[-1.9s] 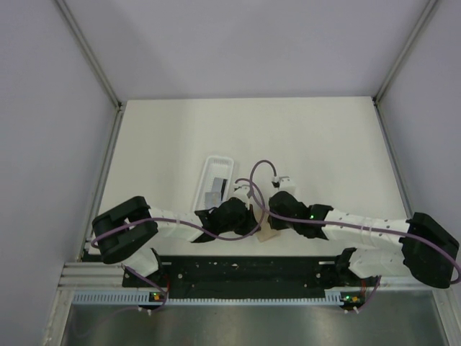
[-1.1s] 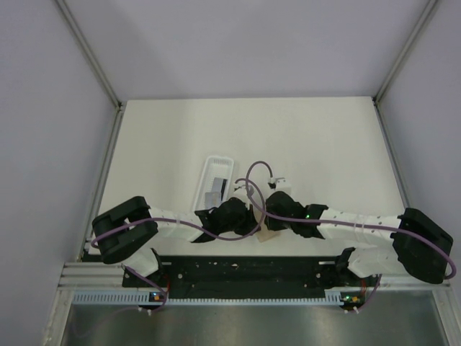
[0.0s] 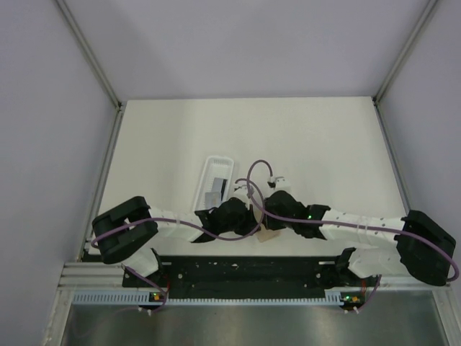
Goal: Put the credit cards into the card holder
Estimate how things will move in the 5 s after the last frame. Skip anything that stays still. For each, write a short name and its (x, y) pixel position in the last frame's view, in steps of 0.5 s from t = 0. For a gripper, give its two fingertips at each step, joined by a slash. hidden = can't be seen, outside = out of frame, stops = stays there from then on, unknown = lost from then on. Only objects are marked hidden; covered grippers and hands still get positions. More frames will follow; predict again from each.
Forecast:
robot's right gripper: (262, 220)/(266, 219) (269, 217)/(272, 216) (274, 216)/(277, 216) (274, 219)/(276, 219) (271, 221)/(273, 220) (270, 222)/(272, 222) stops

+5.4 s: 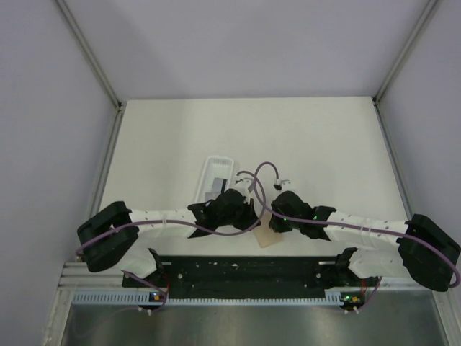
robot's left gripper: (260, 223)/(260, 223) (263, 235)/(263, 235) (263, 236)/(263, 236) (263, 236)/(263, 236) (263, 236)/(263, 236) (263, 236)/(263, 236) (263, 236)/(263, 236) (263, 236)/(263, 236) (263, 236)/(263, 236) (262, 235)/(262, 235) (253, 217)/(254, 217)
robot's right gripper: (270, 224)/(271, 224) (270, 224)/(270, 224) (270, 225)/(272, 225) (272, 226)/(273, 226) (272, 227)/(274, 226) (273, 228)/(275, 227) (272, 228)/(274, 228) (271, 228)/(272, 228) (270, 228)/(271, 228) (270, 224)/(274, 223) (274, 223)/(285, 222)

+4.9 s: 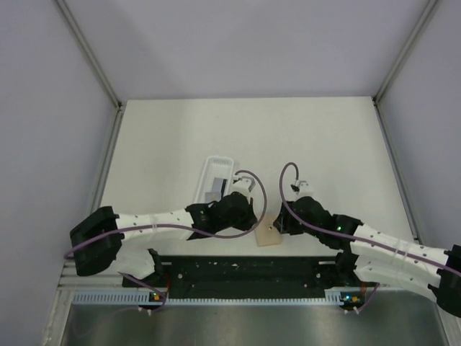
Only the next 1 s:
robot's left gripper: (256, 220)/(256, 220) (211, 204)/(234, 208) (182, 210)/(207, 208)
robot's right gripper: (274, 223)/(283, 222) (274, 219)/(297, 218) (278, 217)/(300, 218)

